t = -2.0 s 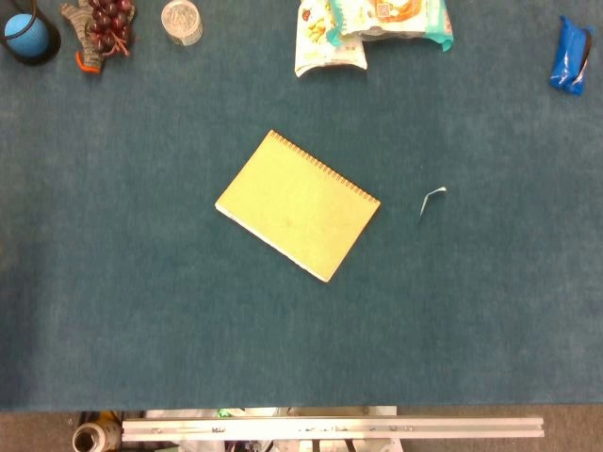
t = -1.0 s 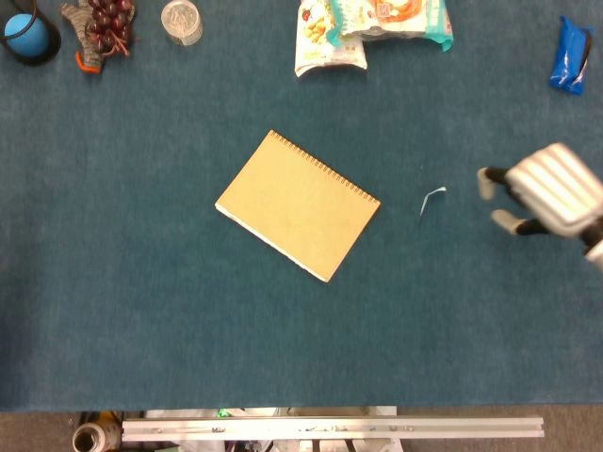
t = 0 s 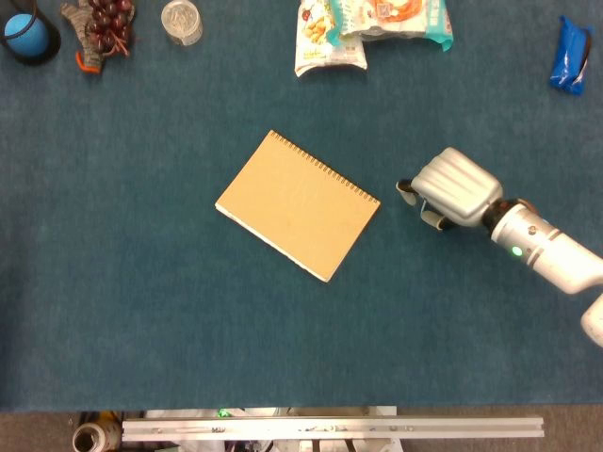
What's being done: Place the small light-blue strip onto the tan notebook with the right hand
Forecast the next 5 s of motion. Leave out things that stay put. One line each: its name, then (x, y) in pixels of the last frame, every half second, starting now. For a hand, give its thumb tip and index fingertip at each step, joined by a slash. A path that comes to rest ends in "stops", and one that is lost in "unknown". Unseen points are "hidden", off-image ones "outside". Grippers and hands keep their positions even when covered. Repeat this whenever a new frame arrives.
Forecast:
small light-blue strip: (430, 198) (422, 203) (409, 204) (375, 206) (321, 217) (283, 223) (283, 224) (283, 224) (290, 222) (300, 219) (300, 219)
right robot hand: (422, 214)/(414, 204) (414, 206)/(415, 205) (401, 206)/(403, 206) (368, 209)/(368, 208) (317, 216)/(315, 210) (291, 216)/(281, 200) (314, 202)/(300, 205) (312, 204)/(298, 216) (320, 216)/(309, 225) (323, 218)/(312, 228) (320, 213)/(308, 223)

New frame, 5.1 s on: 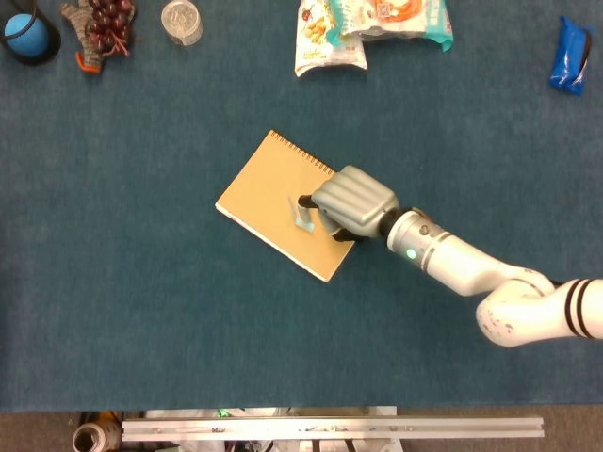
right robot hand: (319, 212)/(307, 222) (312, 221)/(302, 230) (313, 222)/(303, 233) (318, 222)/(309, 232) (323, 218)/(313, 227) (321, 216)/(311, 224) (321, 217)/(311, 227) (323, 215)/(313, 225) (322, 213)/(311, 222) (321, 218)/(311, 226) (384, 181)/(368, 179)

